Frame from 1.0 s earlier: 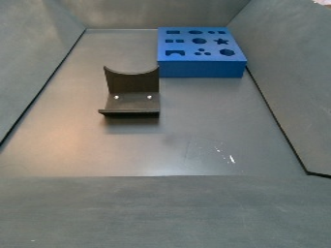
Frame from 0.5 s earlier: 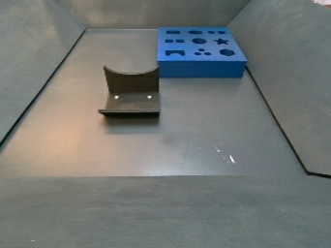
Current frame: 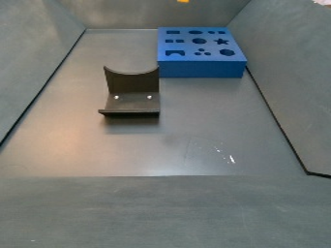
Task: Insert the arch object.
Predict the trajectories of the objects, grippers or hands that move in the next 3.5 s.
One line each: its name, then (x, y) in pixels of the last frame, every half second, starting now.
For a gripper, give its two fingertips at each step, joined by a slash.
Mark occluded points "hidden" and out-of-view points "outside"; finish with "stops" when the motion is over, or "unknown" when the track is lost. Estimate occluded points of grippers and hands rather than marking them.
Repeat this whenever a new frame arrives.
orange arch block: (183, 1) (187, 3) (187, 5) (183, 8) (181, 14) (179, 21) (177, 32) (176, 43)
robot gripper: outside outside outside outside outside (179, 15)/(179, 12) (177, 30)/(177, 26) (176, 42)/(176, 38)

